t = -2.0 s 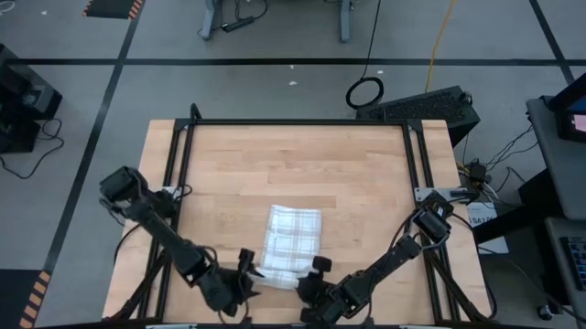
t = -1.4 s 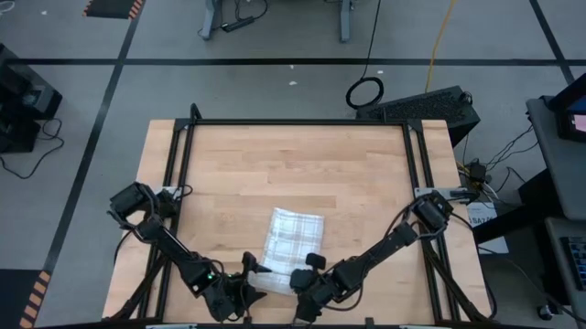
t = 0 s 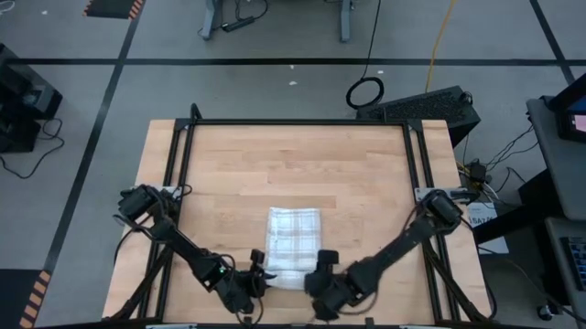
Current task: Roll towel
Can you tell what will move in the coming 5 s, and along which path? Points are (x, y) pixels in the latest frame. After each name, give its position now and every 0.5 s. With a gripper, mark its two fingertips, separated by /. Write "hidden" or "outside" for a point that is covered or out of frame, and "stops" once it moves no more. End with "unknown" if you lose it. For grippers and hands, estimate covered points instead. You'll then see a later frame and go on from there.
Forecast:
white plaid towel: (293, 249) (294, 246) (293, 241) (291, 241) (288, 243) (285, 247) (281, 251) (283, 252) stops
robot's left gripper: (275, 279)/(275, 282) (279, 276)/(278, 281) (279, 269)/(279, 274) (277, 272)/(277, 277) (274, 273)/(274, 283) (261, 268)/(260, 287) (264, 284)/(261, 302) (264, 281)/(262, 298) (266, 277)/(264, 293) (265, 264)/(262, 283) (266, 273)/(264, 284)
robot's right gripper: (312, 292)/(313, 275) (314, 298)/(315, 281) (311, 280)/(311, 264) (309, 275)/(307, 258) (305, 272)/(304, 265) (301, 278)/(301, 271) (297, 286)/(297, 279) (297, 288)/(298, 282) stops

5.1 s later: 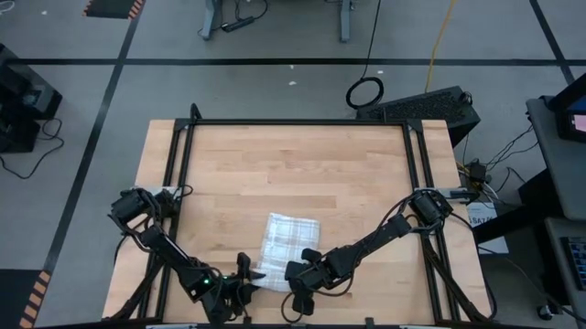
robot's left gripper: (266, 276)/(265, 283) (270, 278)/(269, 283) (275, 274)/(274, 280) (276, 273)/(275, 278) (275, 273)/(275, 278) (273, 277)/(272, 282) (270, 279)/(268, 289) (266, 264)/(263, 283) (267, 264)/(265, 286) (268, 263)/(266, 281) (271, 272)/(270, 275)
robot's right gripper: (297, 291)/(298, 284) (304, 290)/(305, 272) (308, 298)/(309, 279) (312, 289)/(312, 272) (312, 282)/(311, 266) (305, 287)/(306, 273) (302, 282)/(303, 277) (299, 278)/(300, 273) (296, 273)/(298, 268) stops

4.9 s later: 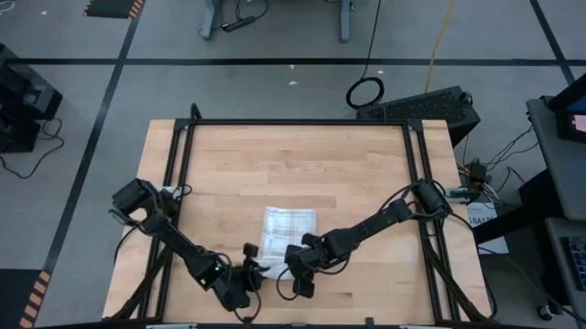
robot's left gripper: (270, 270)/(269, 274) (272, 270)/(272, 276) (272, 275)/(271, 280) (273, 271)/(272, 277) (272, 270)/(271, 275) (259, 263)/(257, 275) (258, 265)/(256, 279) (262, 271)/(260, 284) (265, 261)/(262, 281) (267, 259)/(266, 271) (267, 267)/(266, 272)
robot's right gripper: (296, 274)/(298, 268) (304, 278)/(306, 264) (304, 286)/(305, 271) (301, 282)/(300, 266) (298, 273)/(298, 266) (297, 274)/(297, 269) (297, 274)/(297, 270) (295, 269)/(296, 266) (294, 266)/(294, 263) (294, 270)/(294, 266) (298, 274)/(297, 264)

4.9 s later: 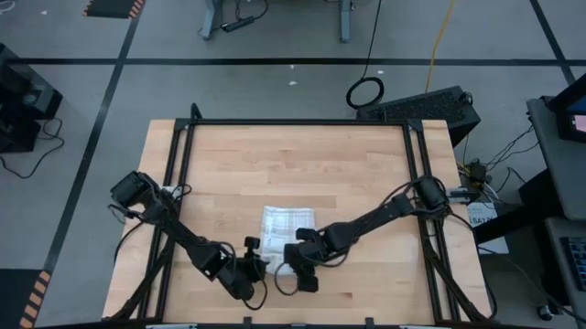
white plaid towel: (287, 240) (287, 241) (288, 241) (293, 238) (293, 233) (295, 230) (295, 230) (295, 227) stops
robot's left gripper: (268, 266)/(267, 270) (268, 266)/(268, 271) (272, 264)/(272, 269) (279, 257)/(279, 262) (280, 252)/(280, 256) (279, 251)/(280, 255) (278, 250)/(278, 253) (281, 243)/(282, 249) (283, 222)/(283, 237) (279, 235)/(276, 259) (277, 234)/(277, 258)
robot's right gripper: (295, 273)/(295, 265) (305, 288)/(304, 273) (308, 282)/(308, 268) (334, 269)/(329, 254) (321, 265)/(319, 245) (313, 261)/(312, 242) (309, 258)/(307, 239) (309, 250)/(309, 243) (310, 249)/(310, 243) stops

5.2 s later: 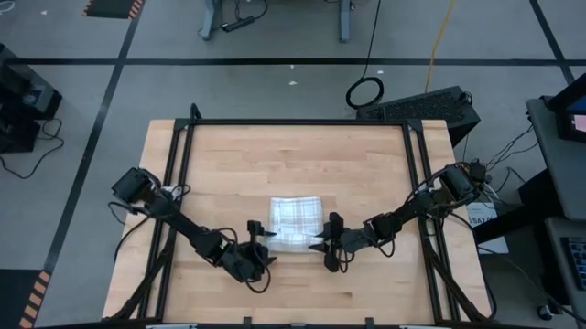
robot's left gripper: (277, 234)/(277, 257) (278, 236)/(279, 251) (280, 243)/(280, 249) (281, 246)/(281, 252) (281, 248)/(281, 253) (280, 247)/(280, 252) (280, 247)/(280, 252) (283, 245)/(284, 252) (284, 237)/(282, 251) (284, 241)/(281, 259) (284, 236)/(282, 261)
robot's right gripper: (312, 245)/(312, 240) (311, 245)/(312, 241) (314, 250)/(314, 237) (322, 258)/(320, 238) (322, 263)/(319, 244) (319, 261)/(318, 238) (319, 257)/(319, 237) (319, 255)/(319, 241) stops

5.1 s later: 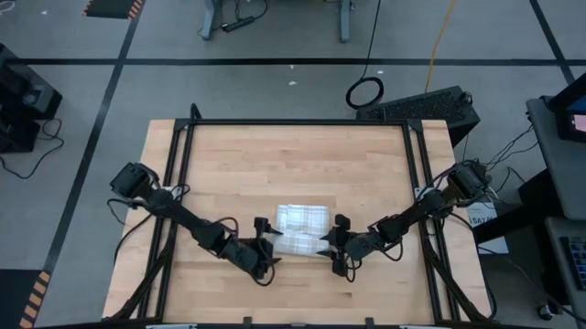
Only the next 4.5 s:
robot's left gripper: (283, 234)/(281, 259) (284, 233)/(284, 252) (286, 238)/(286, 247) (287, 241)/(286, 246) (286, 241)/(286, 246) (285, 242)/(285, 246) (284, 241)/(285, 245) (282, 238)/(282, 251) (281, 221)/(281, 240) (277, 228)/(276, 252)
robot's right gripper: (319, 252)/(320, 241) (319, 252)/(320, 241) (320, 254)/(321, 240) (327, 260)/(327, 240) (326, 259)/(326, 239) (321, 256)/(320, 237) (318, 251)/(318, 235) (317, 246)/(317, 237) (314, 245)/(315, 236) (313, 243)/(314, 235)

